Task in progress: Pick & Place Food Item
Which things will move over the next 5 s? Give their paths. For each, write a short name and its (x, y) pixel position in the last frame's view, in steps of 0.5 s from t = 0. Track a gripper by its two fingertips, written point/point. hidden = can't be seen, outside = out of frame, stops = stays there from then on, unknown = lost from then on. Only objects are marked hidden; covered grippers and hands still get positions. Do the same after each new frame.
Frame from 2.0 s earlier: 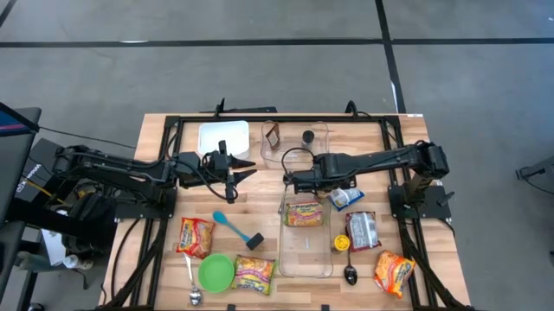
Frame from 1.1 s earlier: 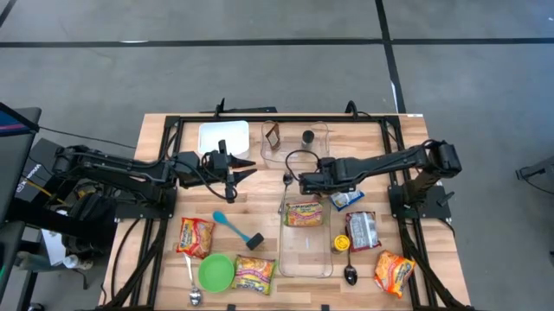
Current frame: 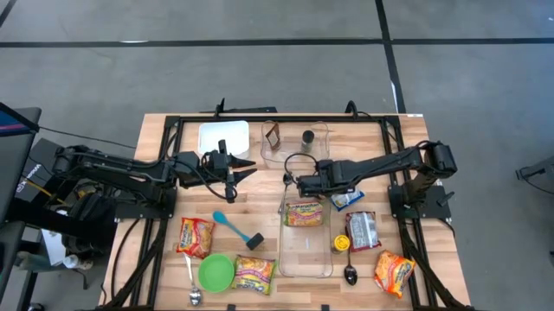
spice jar with tan lid: (321, 188) (321, 188) (321, 188) (321, 188) (321, 186) (320, 176) (316, 159) (311, 147) (308, 147) (307, 149) (306, 151)
robot's right gripper: (312, 188)/(331, 187) (313, 188)/(329, 187) (314, 188)/(329, 187) (314, 188)/(329, 187) (316, 183)/(332, 181) (316, 171)/(332, 168) (310, 150)/(327, 147) (305, 138)/(321, 135) (302, 139)/(317, 135) (299, 144)/(314, 140) (298, 146)/(313, 143)

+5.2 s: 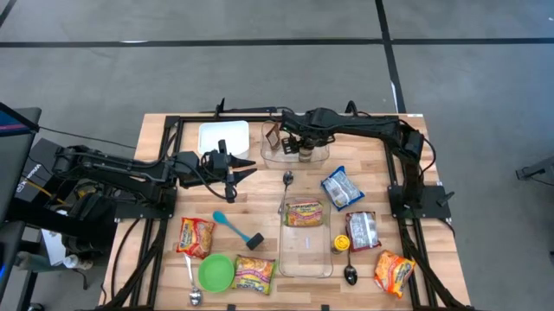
spice jar with tan lid: (306, 151) (297, 145) (292, 140) stops
robot's right gripper: (297, 147)/(311, 144) (288, 141)/(302, 137) (285, 134)/(298, 130) (285, 134)/(299, 129) (285, 136)/(295, 127) (284, 139)/(292, 129) (285, 138)/(294, 128) (284, 139)/(295, 127) (284, 138)/(296, 125) (287, 136)/(300, 123) (295, 151)/(308, 137)

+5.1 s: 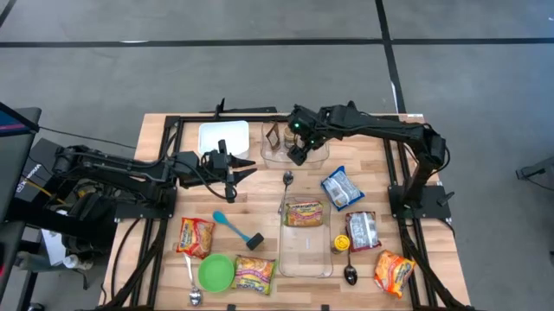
robot's right gripper: (295, 153)/(307, 139) (294, 160)/(304, 145) (291, 164)/(298, 147) (290, 167)/(297, 149) (295, 168)/(301, 153) (297, 168)/(298, 165) (293, 172)/(294, 170) (296, 162)/(296, 160) (281, 147)/(281, 146) (283, 149)/(283, 147) (303, 164)/(303, 162)

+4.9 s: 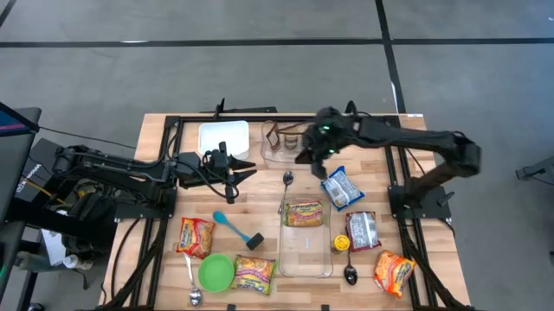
robot's left gripper: (256, 165)/(257, 170) (256, 165)/(257, 170) (256, 165)/(257, 170) (256, 163)/(257, 168) (253, 197)/(251, 202) (247, 218)/(245, 225) (249, 228)/(249, 234) (251, 231)/(251, 235) (248, 239)/(248, 239) (247, 236)/(247, 236) (259, 240)/(259, 240)
robot's right gripper: (296, 162)/(296, 160) (331, 179)/(331, 177) (340, 191)/(340, 189) (338, 197)/(338, 195) (338, 197)/(337, 195) (337, 196)/(336, 194) (337, 195)/(336, 193) (337, 195)/(336, 193) (337, 195)/(336, 193) (335, 190)/(335, 188) (333, 185)/(333, 182)

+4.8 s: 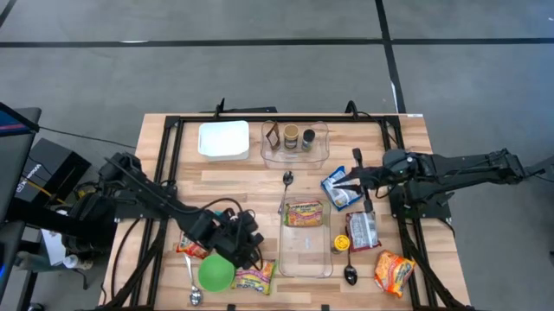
robot's left gripper: (254, 238)/(254, 238) (256, 239)/(256, 239) (253, 238)/(253, 238) (253, 238)/(253, 238) (253, 237)/(255, 241) (252, 233)/(258, 246) (258, 237)/(263, 249) (254, 232)/(260, 248) stops

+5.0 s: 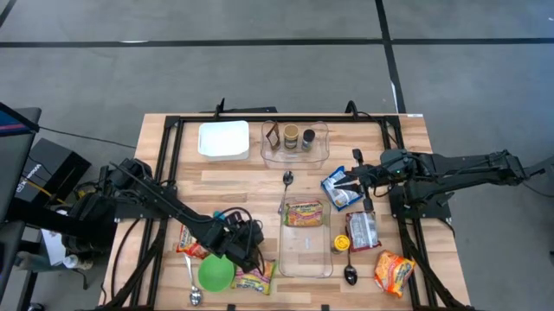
small dark spice tin: (255, 241) (255, 241) (255, 240) (255, 240) (255, 239) (256, 238) (257, 235) (259, 232) (261, 213) (264, 168) (278, 139)
robot's left gripper: (252, 234)/(257, 249) (250, 234)/(256, 249) (251, 231)/(257, 245) (250, 228)/(255, 241) (251, 230)/(254, 240) (251, 231)/(254, 239) (251, 231)/(254, 239) (254, 230)/(257, 238) (253, 207)/(256, 216) (253, 164)/(257, 172) (269, 134)/(272, 142)

